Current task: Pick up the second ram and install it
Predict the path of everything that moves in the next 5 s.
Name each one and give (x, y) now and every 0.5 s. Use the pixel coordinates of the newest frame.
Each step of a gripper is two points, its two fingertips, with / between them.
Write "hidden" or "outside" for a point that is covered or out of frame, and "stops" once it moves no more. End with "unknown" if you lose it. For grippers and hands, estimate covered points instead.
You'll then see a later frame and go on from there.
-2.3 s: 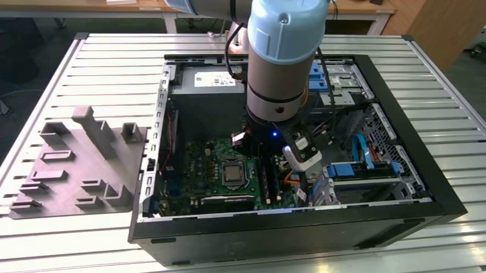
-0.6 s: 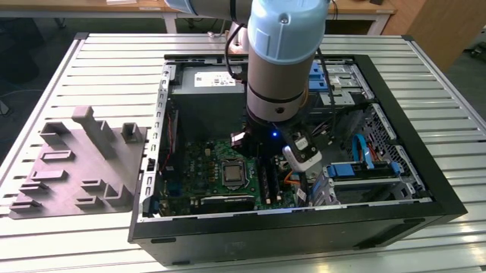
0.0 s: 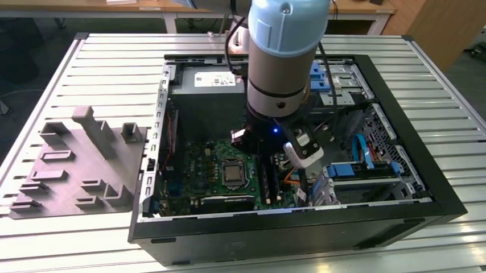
gripper: (268, 164)/(264, 164) (269, 161)/(264, 161) (269, 159)/(265, 160) (268, 160)/(266, 160) (267, 160)/(267, 160) (267, 160)/(267, 160) (267, 160)/(267, 160) (267, 158)/(267, 158) (266, 154)/(266, 154) (265, 149)/(265, 149) (264, 146)/(264, 146)

